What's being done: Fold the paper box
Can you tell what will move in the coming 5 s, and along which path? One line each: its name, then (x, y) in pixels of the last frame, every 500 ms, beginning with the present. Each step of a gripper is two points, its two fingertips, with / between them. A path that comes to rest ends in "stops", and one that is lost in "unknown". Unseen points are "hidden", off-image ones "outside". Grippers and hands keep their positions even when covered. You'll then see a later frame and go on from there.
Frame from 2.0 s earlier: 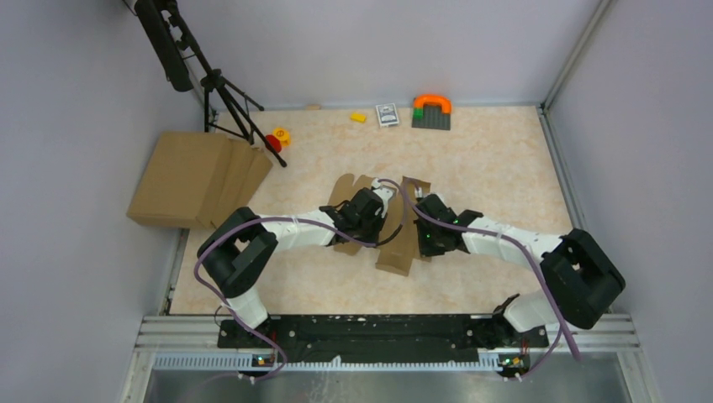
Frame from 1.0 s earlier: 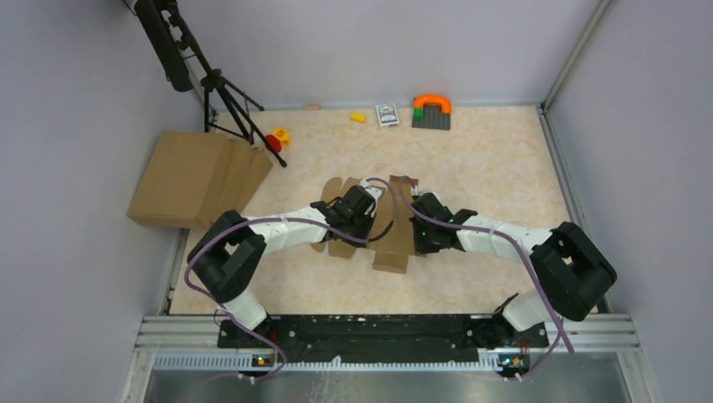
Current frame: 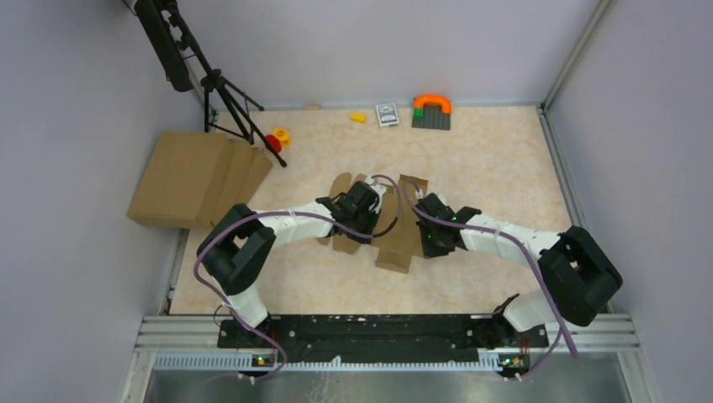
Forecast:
robot's left gripper: (370, 240)/(370, 240) (370, 241)/(370, 241) (369, 246)/(369, 246) (356, 237)/(358, 237) (300, 225)/(322, 218) (325, 225)/(335, 220) (338, 218)/(339, 217) (347, 219)/(348, 218) (357, 217)/(357, 216) (366, 222)/(366, 222) (365, 232)/(366, 231)
robot's right gripper: (429, 254)/(429, 254) (429, 254)/(430, 254) (428, 242)/(428, 242) (439, 232)/(444, 233) (428, 228)/(439, 232) (423, 226)/(430, 229) (422, 223)/(426, 225) (412, 220)/(416, 222) (413, 223)/(417, 224) stops

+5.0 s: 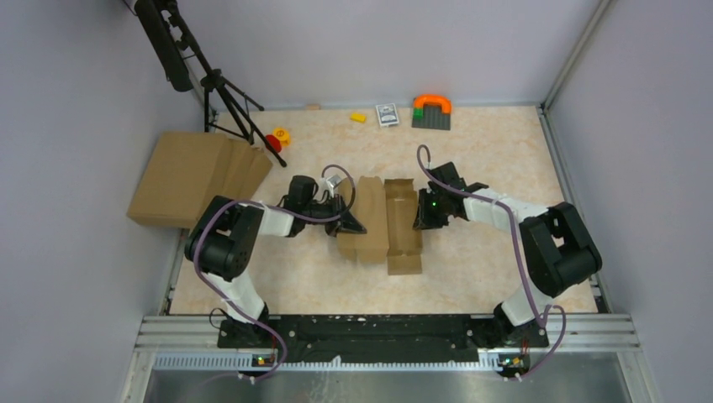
brown cardboard box blank: (381, 222) (379, 222) (379, 222) (379, 222) (379, 217) (381, 207) (381, 202) (380, 207) (381, 213) (383, 218) (385, 220)
robot's left gripper: (365, 231)/(366, 231) (357, 232)/(370, 229) (329, 225)/(356, 226) (331, 227)/(347, 222) (353, 216)/(353, 216) (359, 204)/(359, 204) (366, 216)/(366, 216) (362, 225)/(362, 225) (361, 238)/(361, 238) stops
robot's right gripper: (414, 227)/(418, 227) (415, 228)/(419, 229) (418, 230)/(422, 230) (418, 225)/(421, 225) (420, 223)/(421, 223) (415, 197)/(415, 197) (416, 200)/(417, 200) (413, 199)/(413, 199) (409, 206)/(410, 206) (404, 210)/(413, 208) (408, 211)/(420, 209)

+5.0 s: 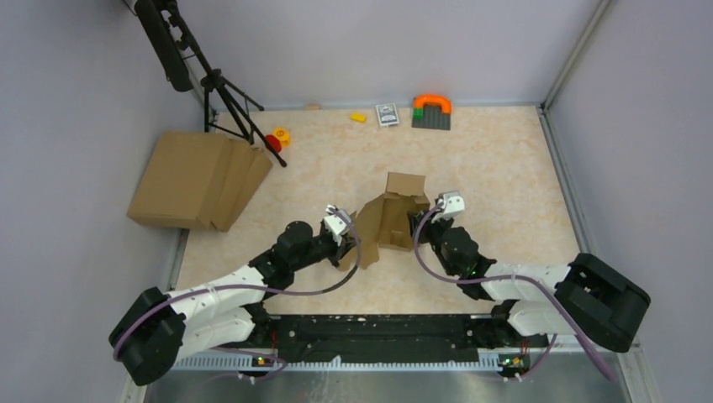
brown cardboard box blank: (385, 220) (386, 218) (386, 211) (381, 209) (379, 209) (380, 205) (382, 211) (379, 216) (379, 218) (377, 220) (377, 224)
robot's left gripper: (359, 241)/(359, 241) (362, 246)/(362, 246) (345, 228)/(362, 248) (331, 221)/(351, 235) (345, 228)/(346, 229) (354, 219)/(354, 219) (359, 230)/(359, 230) (357, 238)/(357, 238) (358, 243)/(358, 243) (356, 243)/(356, 243) (353, 248)/(353, 248)
robot's right gripper: (409, 211)/(420, 209) (416, 217)/(418, 217) (420, 208)/(420, 208) (417, 205)/(417, 205) (412, 204)/(412, 204) (413, 191)/(414, 191) (411, 197)/(412, 197) (408, 205)/(409, 205) (404, 202)/(406, 202) (407, 203)/(409, 204) (409, 221)/(416, 222)

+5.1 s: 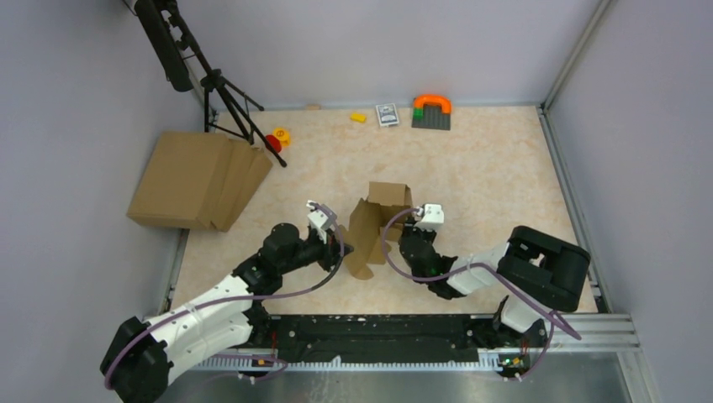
brown cardboard box blank: (378, 225) (379, 226) (381, 224) (380, 221) (378, 219) (381, 216) (382, 213) stops
robot's left gripper: (353, 248)/(353, 248) (354, 250)/(354, 250) (352, 248)/(352, 248) (353, 244)/(353, 244) (353, 243)/(353, 243) (353, 241)/(353, 241) (352, 238)/(352, 238) (353, 236)/(353, 236) (353, 236)/(353, 236) (351, 236)/(351, 236) (349, 230)/(349, 230)
robot's right gripper: (406, 220)/(415, 221) (410, 217)/(421, 218) (409, 222)/(426, 222) (412, 225)/(418, 225) (401, 227)/(409, 227) (400, 225)/(421, 223) (399, 224)/(425, 218) (426, 196)/(451, 194) (412, 187)/(432, 179) (412, 185)/(414, 184) (399, 204)/(401, 202)

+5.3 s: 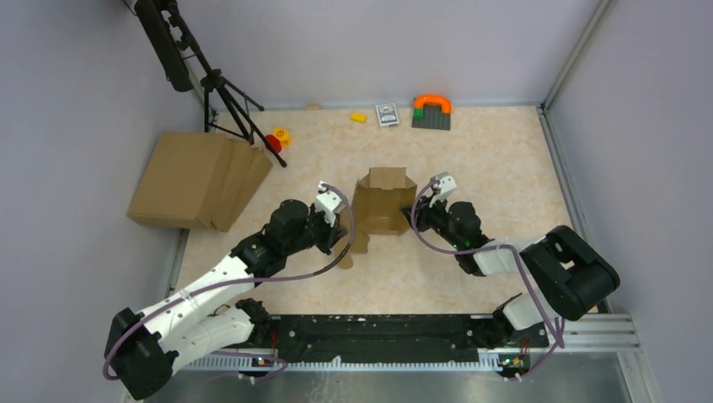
brown cardboard box blank: (378, 210) (377, 213) (373, 215) (374, 214) (372, 214) (372, 213) (366, 214) (366, 214) (373, 215) (373, 218) (372, 224)
robot's left gripper: (347, 231)/(347, 231) (349, 235)/(349, 235) (354, 238)/(354, 238) (350, 238)/(351, 239) (339, 243)/(341, 244) (340, 243)/(340, 243) (341, 243)/(341, 243) (347, 246)/(347, 246) (351, 243)/(351, 243) (354, 247)/(354, 247) (358, 256)/(358, 256)
robot's right gripper: (401, 206)/(407, 204) (402, 208)/(407, 206) (397, 213)/(402, 212) (401, 213)/(405, 212) (399, 219)/(410, 216) (392, 227)/(409, 223) (380, 236)/(399, 228) (384, 234)/(398, 228) (389, 235)/(403, 231) (388, 237)/(402, 232) (393, 239)/(403, 237)

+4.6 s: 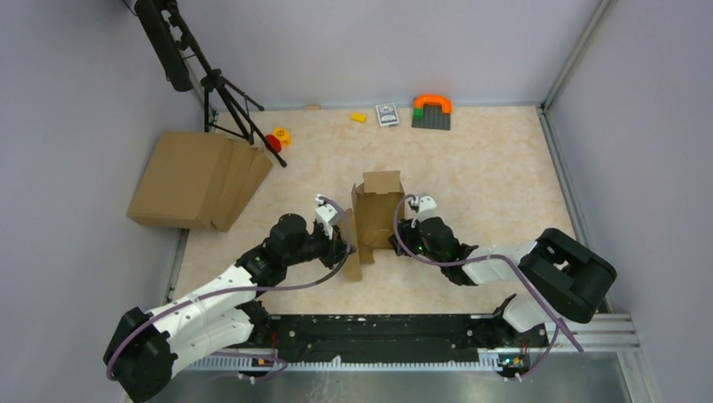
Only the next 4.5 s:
brown cardboard box blank: (373, 219) (372, 225) (371, 221) (373, 206) (377, 202) stops
robot's left gripper: (356, 249)/(356, 249) (359, 258)/(359, 258) (361, 260)/(361, 260) (352, 236)/(352, 236) (355, 230)/(355, 230) (358, 233)/(358, 233) stops
robot's right gripper: (390, 237)/(401, 234) (393, 240)/(402, 238) (394, 237)/(399, 236) (399, 223)/(402, 223) (396, 216)/(402, 217) (394, 212)/(404, 211) (392, 209)/(405, 205) (378, 222)/(402, 209) (379, 217)/(400, 206) (387, 212)/(405, 205)

